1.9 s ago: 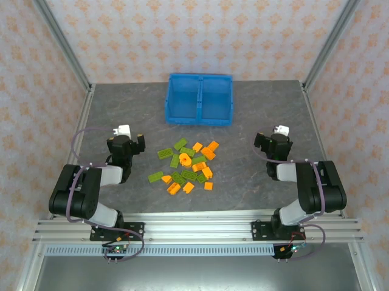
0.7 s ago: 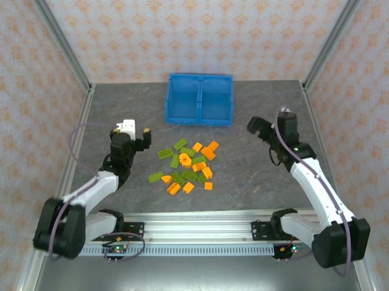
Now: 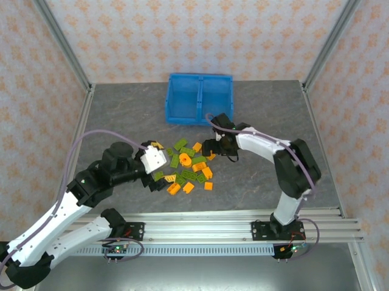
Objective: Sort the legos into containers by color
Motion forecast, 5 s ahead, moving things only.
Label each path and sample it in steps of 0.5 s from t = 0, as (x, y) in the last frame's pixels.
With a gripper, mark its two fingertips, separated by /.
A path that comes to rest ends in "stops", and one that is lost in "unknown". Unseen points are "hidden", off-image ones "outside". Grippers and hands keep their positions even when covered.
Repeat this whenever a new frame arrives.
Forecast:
orange rectangular lego brick: (208, 153) (211, 156) hidden hidden (216, 106) (215, 111) hidden (215, 110) stops
robot's left gripper: (164, 149)/(175, 174) (157, 160)/(167, 184) (158, 163)/(167, 187) (161, 162)/(170, 186) (162, 162)/(171, 186) (162, 162)/(171, 186) (163, 162)/(171, 187) (163, 162)/(171, 187) (163, 163)/(171, 187) (160, 161)/(169, 185) (159, 160)/(169, 184)
robot's right gripper: (207, 153)/(225, 152) (202, 153)/(213, 152) (208, 152)/(214, 151) (206, 102)/(213, 102) (211, 100)/(219, 100) (216, 103)/(228, 105) (213, 131)/(231, 138) (210, 139)/(222, 144) (217, 144)/(223, 146) (212, 99)/(219, 101) (213, 94)/(220, 94)

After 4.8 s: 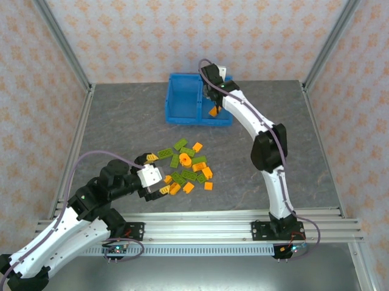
chunky orange lego brick: (207, 173) (207, 173) (207, 173) (207, 173) hidden hidden hidden (213, 96) stops
small square green lego brick: (201, 178) (201, 178) (201, 178) (201, 178) (200, 181) (199, 184) stops
robot's left gripper: (159, 160)/(169, 184) (159, 160)/(169, 184) (159, 160)/(169, 184) (162, 163)/(170, 187) (162, 163)/(170, 187) (162, 163)/(170, 187) (160, 162)/(169, 186) (160, 161)/(169, 186) (160, 161)/(169, 186) (169, 174)/(171, 200) (170, 178)/(170, 204)
robot's right gripper: (212, 89)/(218, 90) (210, 95)/(220, 96) (213, 113)/(225, 113) (205, 171)/(220, 167) (203, 172)/(212, 170) (210, 154)/(216, 153) (215, 94)/(221, 94) (210, 91)/(218, 92) (219, 108)/(229, 109) (207, 181)/(229, 181) (208, 190)/(224, 190)

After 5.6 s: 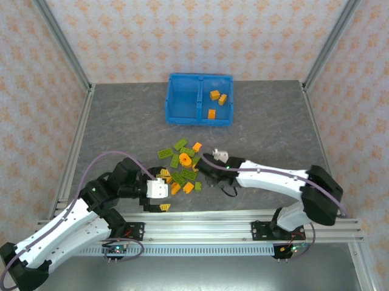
green rectangular lego brick: (165, 153) (165, 153) (165, 153) (165, 153) hidden (166, 150) (167, 141) (169, 132) hidden (190, 110) (190, 110)
robot's left gripper: (170, 177)/(170, 203) (167, 175)/(168, 201) (166, 172)/(169, 198) (160, 152)/(175, 172) (156, 138)/(171, 151) (158, 146)/(168, 163) (162, 153)/(166, 159) (165, 135)/(168, 139) (177, 98)/(181, 100) (177, 103)/(186, 105) (166, 106)/(177, 110)
robot's right gripper: (213, 177)/(220, 177) (218, 99)/(224, 101) (213, 95)/(222, 96) (217, 104)/(228, 106) (216, 147)/(235, 146) (213, 154)/(232, 154) (217, 155)/(237, 155) (219, 150)/(240, 152) (225, 145)/(246, 148) stops

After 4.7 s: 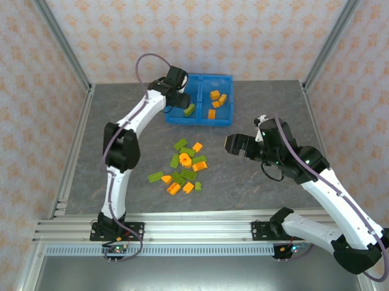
green rectangular lego brick: (156, 176) (156, 176) (156, 176) hidden hidden (163, 155) hidden (180, 102) stops
robot's left gripper: (175, 100)/(185, 102) (159, 135)/(168, 143) (153, 170)/(156, 184) (155, 174)/(159, 185) (156, 175)/(157, 180) (158, 159)/(160, 164) (180, 97)/(184, 100) (180, 94)/(188, 97) (175, 96)/(187, 103) (152, 150)/(163, 165) (155, 154)/(166, 176)
robot's right gripper: (229, 142)/(250, 147) (223, 145)/(244, 148) (221, 145)/(242, 147) (224, 145)/(245, 147) (224, 151)/(245, 152) (220, 158)/(239, 158) (219, 151)/(240, 153) (221, 147)/(241, 150) (217, 153)/(237, 154) (195, 176)/(216, 173) (195, 184)/(207, 183)

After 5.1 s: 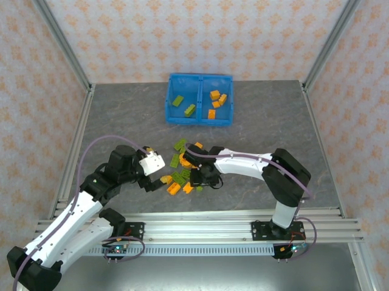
small square green lego brick: (199, 186) (197, 158) (185, 111) (181, 113) (176, 111) stops
orange sloped lego brick: (167, 179) (167, 179) (167, 179) (167, 179) (167, 179) (167, 179) hidden hidden hidden hidden (183, 135)
wide orange lego brick: (174, 189) (174, 189) (174, 189) (174, 189) (174, 189) (174, 189) (176, 192) (179, 197) stops
robot's left gripper: (155, 154)/(166, 177) (156, 154)/(166, 176) (152, 149)/(165, 171) (151, 148)/(165, 170) (148, 146)/(166, 161) (152, 163)/(171, 167) (163, 175)/(178, 179) (155, 176)/(173, 180) (155, 181)/(170, 185) (161, 182)/(168, 184) (174, 148)/(181, 149)
robot's right gripper: (196, 184)/(206, 184) (197, 158)/(201, 158) (184, 92)/(188, 92) (176, 101)/(186, 101) (188, 100)/(200, 99) (218, 150)/(234, 147) (216, 156)/(232, 153) (214, 156)/(231, 154) (213, 156)/(229, 154) (210, 166)/(225, 164) (212, 157)/(229, 157)

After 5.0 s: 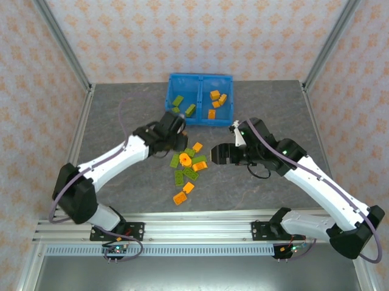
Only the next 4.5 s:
orange rectangular lego brick: (211, 114) (214, 112) (217, 111) (219, 110) (219, 110) (219, 110) (219, 110) (219, 110) (220, 111) (221, 113)
orange sloped lego brick: (183, 135) (193, 127) (204, 120) (210, 116) stops
long orange lego brick: (199, 166) (199, 166) (199, 166) (199, 166) (199, 166) (198, 167) hidden hidden hidden (210, 105)
robot's left gripper: (177, 141)/(184, 142) (215, 99)/(221, 100) (213, 100)/(226, 103) (159, 115)/(179, 136) (157, 159)/(167, 183) (160, 158)/(170, 182) stops
robot's right gripper: (213, 155)/(230, 155) (226, 147)/(243, 150) (228, 147)/(246, 150) (205, 164)/(223, 162) (193, 168)/(210, 166) (194, 170)/(209, 168) (196, 170)/(208, 168) (202, 145)/(214, 144) (211, 95)/(222, 96) (207, 98)/(223, 98)

